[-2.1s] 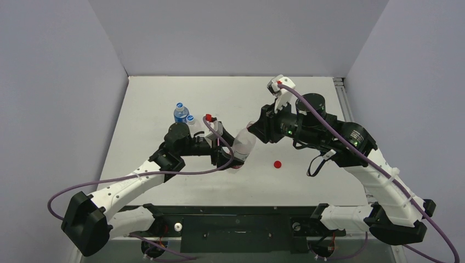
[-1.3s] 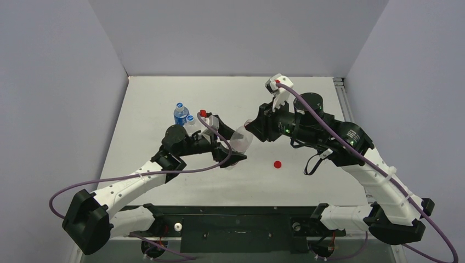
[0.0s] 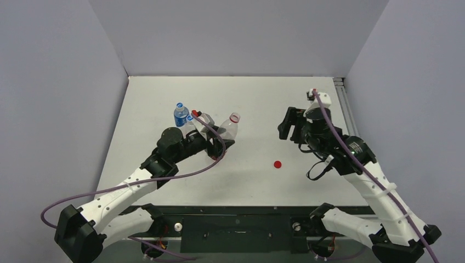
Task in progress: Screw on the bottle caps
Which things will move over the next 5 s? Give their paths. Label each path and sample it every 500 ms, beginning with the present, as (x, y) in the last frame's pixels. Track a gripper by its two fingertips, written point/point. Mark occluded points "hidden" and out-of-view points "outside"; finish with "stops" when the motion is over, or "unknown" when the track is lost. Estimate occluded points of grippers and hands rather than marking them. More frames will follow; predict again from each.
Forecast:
clear bottle with red label: (225, 137) (220, 141) (216, 143) (217, 145) (218, 148) (221, 153) (223, 158) (226, 162) (229, 165) stops
red bottle cap: (278, 164) hidden hidden hidden hidden hidden (248, 145) (248, 145) (247, 146) stops
robot's left gripper: (228, 131)/(235, 140) (221, 135)/(227, 144) (220, 137)/(226, 146) (219, 138)/(226, 147) (222, 143)/(227, 152) (229, 153)/(232, 163) (230, 155)/(232, 165) (234, 158)/(235, 169) (235, 162)/(237, 172) (234, 160)/(236, 170) (237, 163)/(239, 173)
robot's right gripper: (278, 126)/(294, 129) (274, 159)/(285, 161) (272, 163)/(280, 164) (273, 163)/(277, 164) (266, 143)/(270, 144) (253, 143)/(256, 141) (245, 147)/(248, 146) (246, 145)/(249, 144) (244, 149)/(247, 147) stops

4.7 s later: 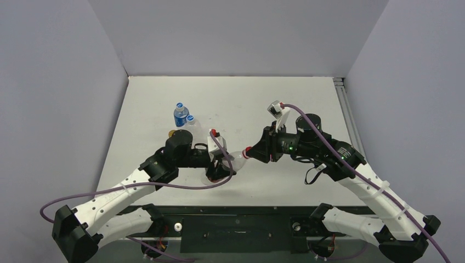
clear bottle with red label: (229, 166) (230, 166) (229, 164) (228, 164) (227, 165) (226, 165) (227, 164) (227, 155) (229, 140) (230, 135) (230, 139)
red bottle cap: (248, 150) (248, 149) (248, 148) (248, 148) (247, 148) (246, 148) (245, 148) (243, 140) (241, 135) (245, 137) (255, 133)
robot's left gripper: (236, 162)/(237, 172) (236, 161)/(238, 171) (236, 160)/(238, 170) (235, 160)/(237, 170) (235, 161)/(237, 171) (235, 161)/(237, 171) (235, 161)/(237, 171) (231, 148)/(236, 157) (232, 133)/(239, 141) (235, 122)/(242, 130) (233, 126)/(241, 134)
robot's right gripper: (246, 153)/(249, 151) (246, 151)/(249, 149) (247, 150)/(250, 148) (246, 150)/(249, 148) (246, 150)/(248, 148) (244, 151)/(247, 149) (243, 151)/(246, 148) (239, 139)/(242, 137) (240, 126)/(244, 126) (239, 141)/(244, 141) (248, 135)/(253, 135)

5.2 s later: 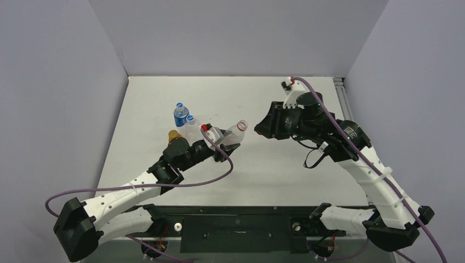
clear bottle with red label: (230, 140) (230, 146) (230, 152) (229, 150) (232, 154) (232, 156) (232, 157) (233, 155) (235, 154) (235, 154) (236, 150)
red bottle cap: (259, 131) (256, 134) (253, 137) (253, 136) (248, 136) (247, 139) (246, 141) (247, 140) (247, 138) (248, 138) hidden
robot's left gripper: (234, 133)/(240, 142) (239, 148)/(242, 158) (239, 147)/(241, 157) (237, 145)/(240, 155) (240, 149)/(242, 159) (240, 151)/(241, 161) (240, 152)/(241, 162) (240, 149)/(242, 159) (241, 149)/(244, 158) (242, 149)/(244, 158) (244, 145)/(246, 155)
robot's right gripper: (256, 128)/(260, 128) (253, 138)/(256, 138) (249, 137)/(252, 137) (251, 136)/(254, 135) (246, 135)/(249, 135) (244, 138)/(247, 138) (244, 139)/(247, 138) (244, 136)/(247, 135) (244, 135)/(248, 134) (244, 135)/(249, 134) (241, 143)/(248, 141)

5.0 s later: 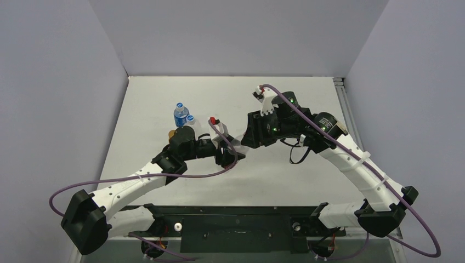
clear bottle with red label: (236, 150) (237, 148) (238, 147) (237, 149) (237, 150) (237, 150) (237, 150) (236, 152) (232, 150) (230, 146) (230, 139)
red bottle cap: hidden hidden (250, 130) (249, 133) (248, 134) (248, 134) (248, 135) (247, 137) (244, 137) (242, 132) (241, 124)
robot's left gripper: (244, 146)/(246, 155) (244, 143)/(247, 152) (244, 141)/(247, 151) (244, 145)/(246, 155) (243, 146)/(246, 155) (243, 146)/(245, 156) (243, 146)/(245, 156) (242, 148)/(245, 157) (239, 146)/(242, 156) (235, 140)/(240, 149) (233, 132)/(240, 140)
robot's right gripper: (241, 143)/(248, 141) (238, 145)/(250, 141) (247, 146)/(261, 140) (252, 132)/(261, 126) (245, 134)/(255, 128) (245, 134)/(253, 129) (245, 134)/(250, 131) (245, 135)/(249, 132) (242, 136)/(246, 133) (238, 129)/(243, 128) (240, 122)/(245, 122)

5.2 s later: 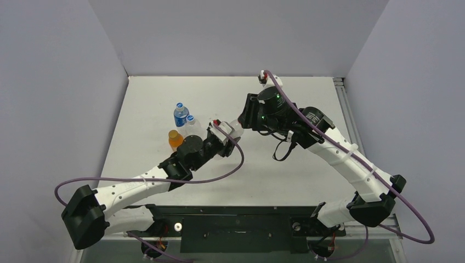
clear bottle with red label: (231, 134) (231, 131) (237, 141) (238, 149) (238, 148) (237, 147) (237, 146) (236, 144) (234, 143) (233, 143) (232, 147)
robot's left gripper: (233, 128)/(240, 135) (232, 124)/(240, 131) (242, 137)/(247, 145) (246, 142)/(249, 151) (246, 140)/(248, 149) (246, 139)/(248, 148) (246, 139)/(248, 147) (244, 137)/(246, 145) (243, 136)/(245, 143) (241, 134)/(243, 141) (242, 140)/(242, 148)
robot's right gripper: (239, 120)/(246, 120) (242, 113)/(259, 116) (251, 103)/(266, 101) (231, 118)/(243, 110) (229, 116)/(242, 107) (227, 116)/(239, 107) (224, 120)/(237, 110) (224, 120)/(237, 111) (226, 120)/(239, 111) (240, 122)/(254, 112) (229, 118)/(241, 110)

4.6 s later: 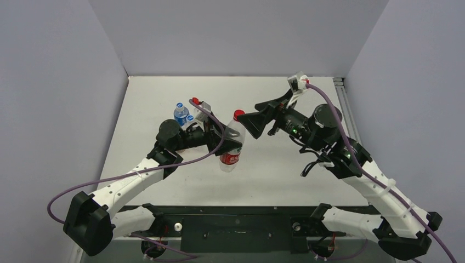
clear bottle with red label: (232, 143) (232, 148) (232, 148) (232, 148) (232, 146) (235, 139) (237, 130) (237, 131) (238, 149) (238, 153) (239, 154)
red bottle cap: (239, 115) hidden (239, 121) (239, 120) (240, 119) (242, 114) (244, 108) (247, 108) hidden hidden hidden
robot's left gripper: (241, 136)/(243, 143) (242, 141)/(242, 148) (242, 141)/(242, 149) (242, 141)/(242, 149) (242, 140)/(243, 148) (241, 129)/(246, 136) (240, 123)/(249, 129) (242, 124)/(248, 131) (248, 145)/(247, 152) stops
robot's right gripper: (237, 115)/(252, 106) (233, 117)/(243, 110) (235, 117)/(243, 112) (236, 117)/(242, 113) (237, 117)/(240, 114) (239, 109)/(244, 109) (244, 105)/(250, 107) (256, 94)/(272, 96) (237, 123)/(245, 117) (233, 123)/(237, 118) (235, 121)/(237, 118)

